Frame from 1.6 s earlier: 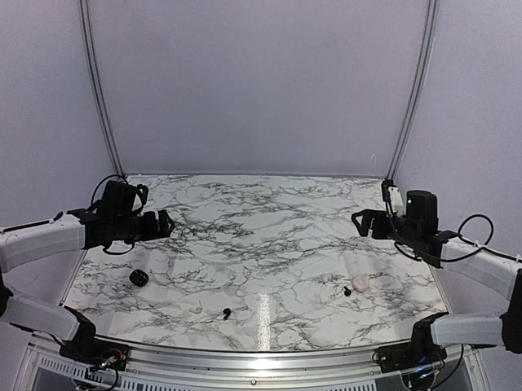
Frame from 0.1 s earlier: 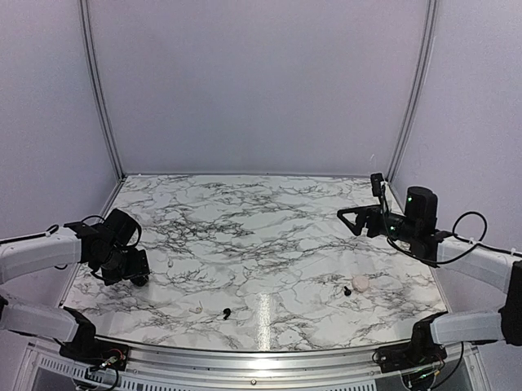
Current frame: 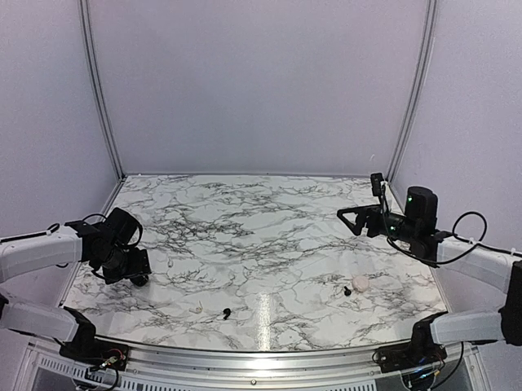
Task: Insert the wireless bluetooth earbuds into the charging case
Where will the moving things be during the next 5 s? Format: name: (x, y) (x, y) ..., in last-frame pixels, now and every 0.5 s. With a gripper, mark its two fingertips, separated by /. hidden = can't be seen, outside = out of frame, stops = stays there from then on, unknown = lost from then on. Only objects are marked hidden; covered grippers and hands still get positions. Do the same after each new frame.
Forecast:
black charging case: (139, 278) (139, 278) (139, 278) (157, 266) (192, 250) (244, 269) (260, 290) (264, 301) (264, 303) (265, 304) (267, 306)
robot's left gripper: (121, 276)/(148, 270) (125, 280)/(150, 276) (127, 278)/(149, 276) (132, 276)/(151, 276) (182, 247)/(200, 248) (246, 264)/(253, 272) (269, 287)/(265, 297) (274, 299)/(268, 308) (275, 299)/(268, 308) (275, 301)/(269, 308) (276, 306)/(272, 311)
robot's right gripper: (338, 214)/(354, 211) (337, 215)/(352, 211) (337, 214)/(352, 211) (337, 218)/(351, 215) (330, 224)/(343, 212) (310, 261)/(311, 232) (294, 286)/(285, 248) (283, 309)/(272, 272) (283, 305)/(274, 268) (279, 312)/(270, 282) (274, 312)/(267, 289)

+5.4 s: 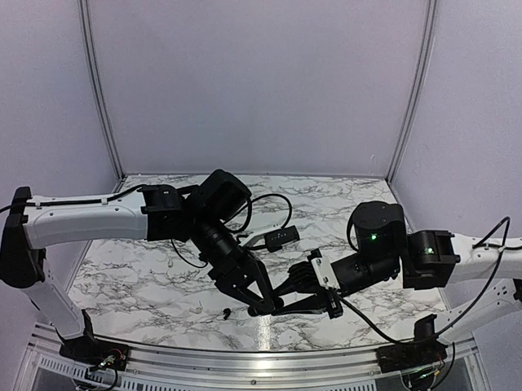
black charging case: (266, 306) (264, 301) (274, 268) (260, 277) (258, 266) (254, 275) stops
robot's left gripper: (275, 307)/(271, 311) (273, 288)/(266, 298) (195, 210)/(202, 237) (225, 246)/(234, 286) (243, 268)/(247, 306) (251, 270)/(255, 295) (254, 275)/(257, 297) (256, 277)/(259, 295) (258, 280)/(259, 292) stops
robot's right gripper: (272, 313)/(268, 299) (271, 307)/(268, 293) (285, 276)/(285, 263) (271, 281)/(269, 269) (268, 270)/(266, 259) (265, 279)/(262, 269) (264, 278)/(261, 268) (264, 279)/(261, 269) (264, 279)/(261, 269) (263, 279)/(260, 269) (262, 276)/(259, 260)

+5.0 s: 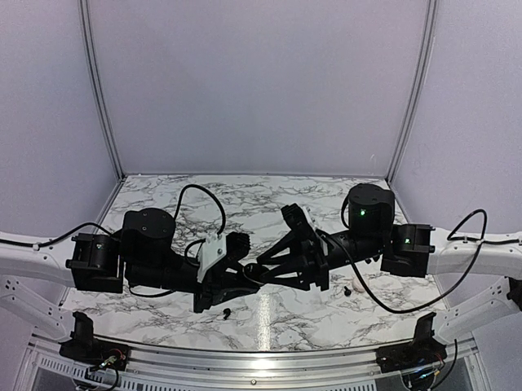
black charging case: (254, 275) (253, 273) (237, 266) (198, 249) (184, 243) (181, 242) (181, 242) (182, 243) (182, 243) (182, 244) (192, 256)
black earbud: (227, 313) (227, 313) (227, 313) (227, 313) (227, 313) (227, 313) (227, 313) (227, 313) (227, 313) (228, 311) (243, 276)
robot's left gripper: (256, 279)/(257, 290) (254, 282)/(255, 293) (239, 275)/(241, 285) (204, 259)/(207, 267) (190, 253)/(193, 259) (187, 251)/(190, 257) (187, 251)/(191, 257) (187, 251)/(191, 257) (187, 252)/(191, 258) (187, 252)/(191, 258) (197, 264)/(199, 271)
robot's right gripper: (262, 276)/(259, 259) (262, 264)/(262, 245) (273, 260)/(273, 227) (258, 283)/(261, 258) (229, 305)/(234, 291) (228, 313)/(234, 304) (227, 315)/(232, 307) (224, 313)/(228, 307) (225, 312)/(228, 308) (228, 311)/(230, 307) (242, 274)/(244, 270)

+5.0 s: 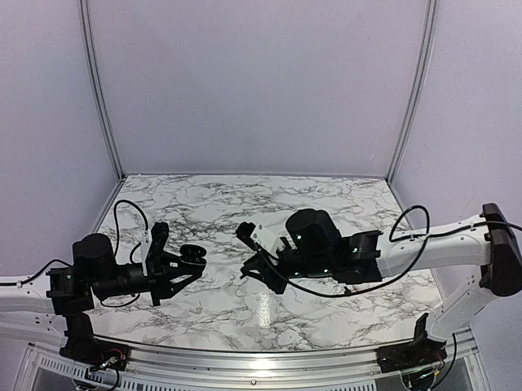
black charging case: (193, 257) (206, 276) (216, 279) (223, 268) (227, 264) (230, 263) (232, 264) (233, 265) (233, 267) (233, 268) (232, 262)
black earbud: (244, 273) (266, 250) (261, 270) (253, 268) (252, 263) hidden hidden hidden hidden hidden (234, 262)
robot's left gripper: (197, 266)/(200, 273) (209, 283)/(210, 293) (220, 286)/(220, 297) (227, 278)/(228, 287) (232, 272)/(234, 281) (236, 273)/(237, 281) (237, 274)/(239, 282) (238, 275)/(239, 283) (237, 277)/(239, 285) (237, 279)/(238, 287) (237, 273)/(238, 281)
robot's right gripper: (243, 271)/(246, 267) (268, 245)/(270, 239) (261, 270)/(263, 262) (253, 265)/(256, 257) (250, 260)/(253, 253) (248, 259)/(251, 252) (247, 261)/(250, 254) (245, 264)/(248, 257) (242, 268)/(245, 261) (238, 274)/(240, 266) (230, 288)/(235, 269)

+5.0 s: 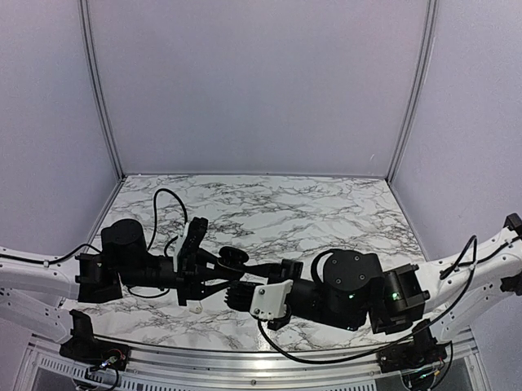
black charging case: (232, 261) (223, 253) (219, 253) (218, 252) (217, 251) (211, 250) (206, 246) (197, 242) (193, 239) stops
black earbud: (234, 262) (226, 254) (222, 254) (222, 253) (220, 252) (215, 251) (209, 247) (200, 242) (196, 240) stops
black earbud: hidden (347, 291) (347, 291) hidden hidden hidden (308, 282) (273, 289) (264, 298) (267, 294) (268, 291)
robot's left gripper: (237, 272)/(238, 280) (229, 262)/(230, 270) (225, 263)/(226, 271) (225, 260)/(226, 267) (224, 261)/(224, 269) (218, 258)/(219, 266) (213, 256)/(214, 263) (201, 248)/(202, 255) stops
robot's right gripper: (230, 289)/(236, 267) (269, 229)/(285, 202) (307, 263)/(319, 257) (337, 294)/(348, 292) (345, 295)/(354, 294) (346, 290)/(351, 289) (312, 283)/(317, 280) (267, 300)/(270, 296) (265, 305)/(270, 293) (273, 295)/(278, 286) (274, 291)/(280, 282)

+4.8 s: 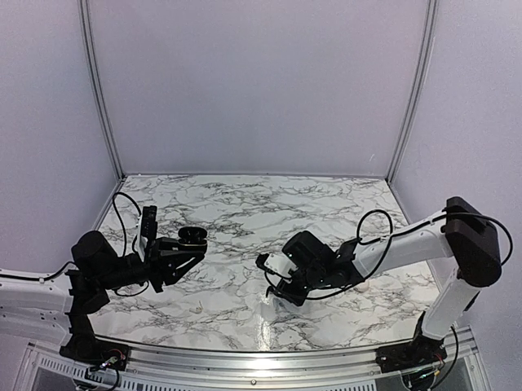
black charging case: (193, 239) (193, 239) (193, 240) (193, 240) (195, 244) (196, 252) (199, 270) (206, 276) (211, 272) (214, 261) (217, 259)
black earbud: (196, 240) (196, 240) (196, 240) (197, 241) (198, 245) (199, 255) (203, 273) hidden hidden hidden hidden
black earbud: (268, 291) (268, 291) (268, 291) (268, 290) (267, 276) (260, 249) (249, 252) hidden hidden hidden hidden
robot's left gripper: (201, 248)/(202, 254) (201, 248)/(202, 254) (201, 248)/(202, 254) (202, 249)/(203, 255) (203, 251)/(204, 257) (206, 260)/(206, 268) (205, 274)/(204, 285) (214, 284)/(213, 295) (221, 276)/(221, 287) (224, 270)/(223, 279) (226, 268)/(226, 277)
robot's right gripper: (277, 293)/(282, 285) (271, 289)/(276, 282) (270, 291)/(274, 285) (270, 290)/(272, 287) (270, 271)/(273, 268) (266, 244)/(269, 239) (252, 251)/(256, 244) (239, 269)/(242, 262) (225, 260)/(228, 253) (221, 257)/(224, 250) (218, 253)/(222, 247)

